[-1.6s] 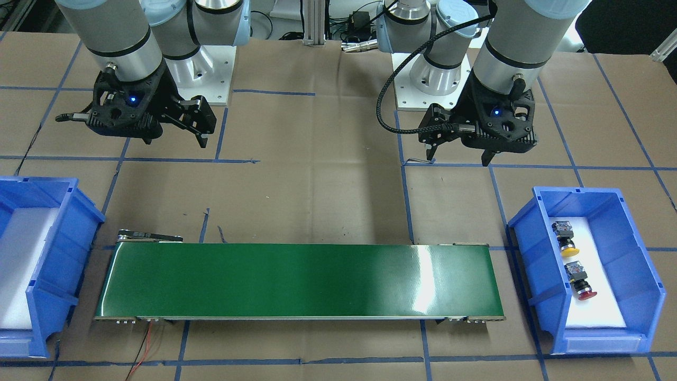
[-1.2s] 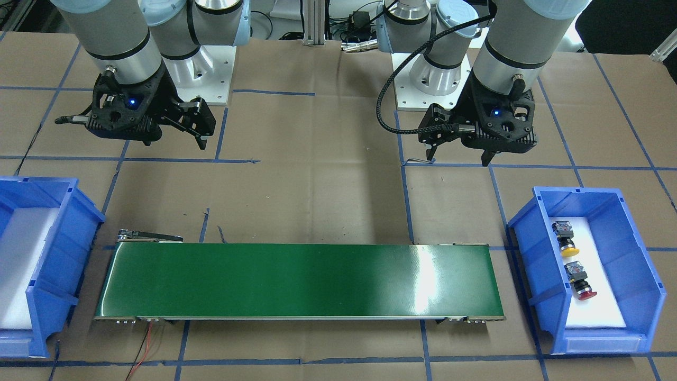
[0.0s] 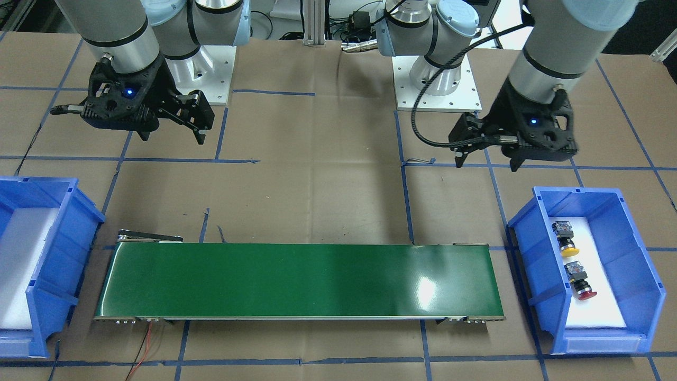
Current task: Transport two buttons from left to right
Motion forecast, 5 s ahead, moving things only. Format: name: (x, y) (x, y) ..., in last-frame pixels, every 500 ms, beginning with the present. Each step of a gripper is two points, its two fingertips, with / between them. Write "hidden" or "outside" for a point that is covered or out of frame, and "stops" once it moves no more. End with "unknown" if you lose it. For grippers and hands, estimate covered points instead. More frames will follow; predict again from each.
yellow push button: (566, 239) (566, 239) (566, 239) (566, 239) (566, 239) (566, 239) (566, 239) (570, 236) (578, 231) (585, 226) (600, 219)
robot's left gripper: (508, 168)/(459, 165) (588, 179)/(541, 177) (628, 193)/(586, 191) (627, 210)/(586, 208) (609, 220)/(570, 219) (590, 229)/(553, 229) (580, 234)/(545, 233) (576, 237)/(542, 237) (566, 237)/(547, 237) (580, 231)/(564, 231) (606, 213)/(588, 213)

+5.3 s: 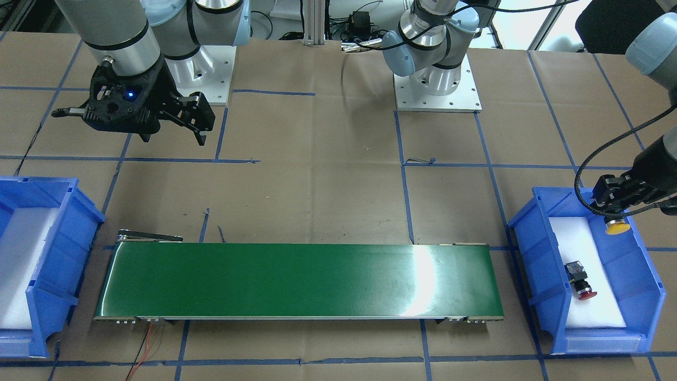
yellow push button: (611, 214) (553, 231) (494, 249) (439, 266) (432, 270) (422, 271) (411, 271) (400, 271) (389, 271) (378, 271) (367, 271)
robot's left gripper: (610, 211)/(591, 211) (552, 227)/(533, 228) (481, 245)/(461, 245) (443, 260)/(425, 261) (437, 266)/(419, 266) (457, 267)/(417, 268) (485, 244)/(436, 245) (531, 246)/(482, 249) (615, 246)/(568, 248) (644, 248)/(600, 249) (633, 260)/(591, 261)

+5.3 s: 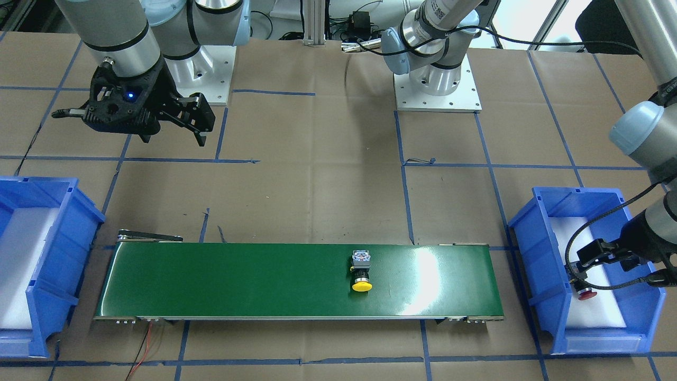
yellow push button: (361, 271) (350, 271) (339, 271) (328, 271) (316, 271) (304, 271) (292, 271) (280, 271) (268, 271) (256, 271) (245, 271)
red push button: (580, 280) (580, 280) (580, 280) (580, 280) (583, 278) (600, 265) (616, 252) (590, 252) (528, 262) (466, 272) (439, 277)
robot's left gripper: (621, 267)/(580, 268) (605, 272)/(566, 273) (600, 276)/(562, 277) (594, 281)/(556, 282) (587, 283)/(560, 284) (598, 277)/(581, 277) (624, 249)/(605, 250) (604, 250)/(584, 251) (518, 257)/(498, 258) (455, 265)/(436, 266) (440, 276)/(422, 277)
robot's right gripper: (202, 143)/(151, 139) (202, 143)/(151, 139) (202, 143)/(152, 140) (202, 144)/(152, 141) (202, 144)/(152, 141) (202, 146)/(152, 143) (204, 171)/(154, 169) (210, 217)/(161, 214) (202, 240)/(152, 236) stops

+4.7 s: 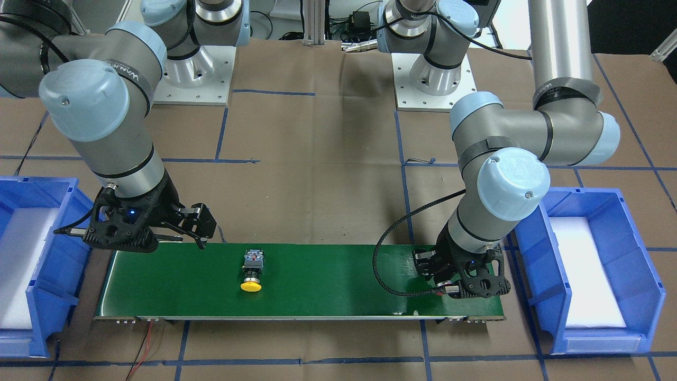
yellow push button: (252, 271) (240, 271) (228, 271) (217, 271) (205, 271) (195, 270) (174, 268) (86, 256) (6, 244) (16, 238) (27, 233)
red push button: (441, 276) (437, 277) (432, 278) (424, 278) (416, 278) (404, 278) (392, 278) (381, 278) (370, 278) (360, 278) (349, 278)
robot's left gripper: (446, 274)/(427, 275) (441, 276)/(423, 276) (441, 278)/(423, 277) (457, 281)/(417, 279) (475, 259)/(427, 257) (484, 197)/(433, 194) (483, 170)/(432, 167) (485, 167)/(435, 164) stops
robot's right gripper: (202, 244)/(153, 239) (204, 246)/(155, 241) (205, 252)/(156, 247) (199, 255)/(152, 250) (200, 270)/(156, 264) (205, 278)/(162, 273) (196, 279)/(172, 278) (140, 270)/(123, 269) (9, 249)/outside outside (26, 240)/(10, 240)

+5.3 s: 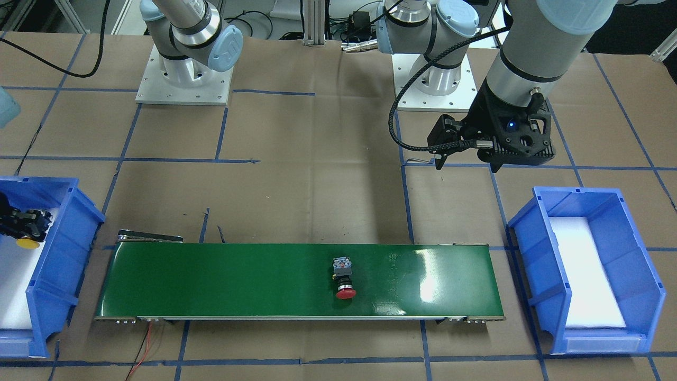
red push button: (343, 278) (333, 278) (322, 278) (310, 278) (299, 278) (287, 278) (276, 278) (264, 278) (253, 278) (241, 278) (229, 278)
robot's right gripper: (41, 239)/(26, 239) (50, 239)/(34, 239) (48, 238)/(6, 238) (10, 233)/outside (27, 224)/outside (116, 214)/(53, 217) (157, 213)/(96, 211) (161, 213)/(101, 212) (162, 216)/(104, 215) (171, 236)/(118, 236) (191, 256)/(140, 256)

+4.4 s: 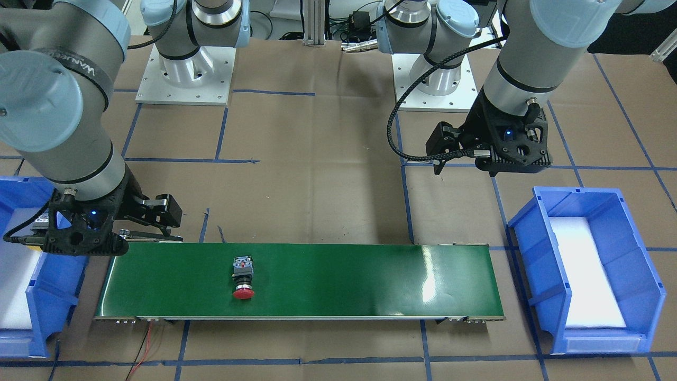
red push button: (243, 278) (231, 278) (219, 278) (207, 278) (196, 278) (181, 278) (132, 276) (37, 273) (3, 272) stops
robot's right gripper: (168, 231)/(114, 230) (188, 254)/(137, 255) (196, 259)/(149, 259) (213, 265)/(169, 266) (219, 273)/(177, 273) (210, 276)/(177, 276) (164, 274)/(145, 272) (58, 265)/(35, 263) outside outside (17, 279)/outside

